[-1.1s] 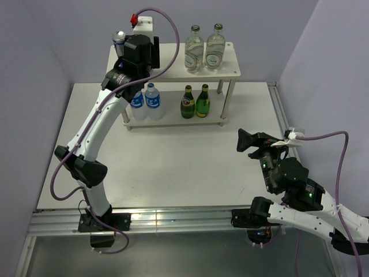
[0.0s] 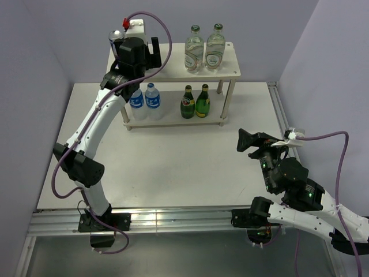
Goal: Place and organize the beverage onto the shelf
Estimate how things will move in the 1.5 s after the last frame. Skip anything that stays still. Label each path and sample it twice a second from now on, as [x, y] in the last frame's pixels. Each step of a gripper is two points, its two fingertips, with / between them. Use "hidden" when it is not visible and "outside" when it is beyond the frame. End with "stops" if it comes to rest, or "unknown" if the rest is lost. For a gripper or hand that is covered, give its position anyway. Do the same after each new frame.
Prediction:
robot's left gripper: [132, 55]/[155, 54] [131, 86]/[155, 84] [90, 87]/[117, 85] [97, 99]/[125, 98]
robot's right gripper: [239, 129]/[260, 132] [238, 129]/[259, 132] [245, 100]/[268, 100] [257, 101]/[280, 99]

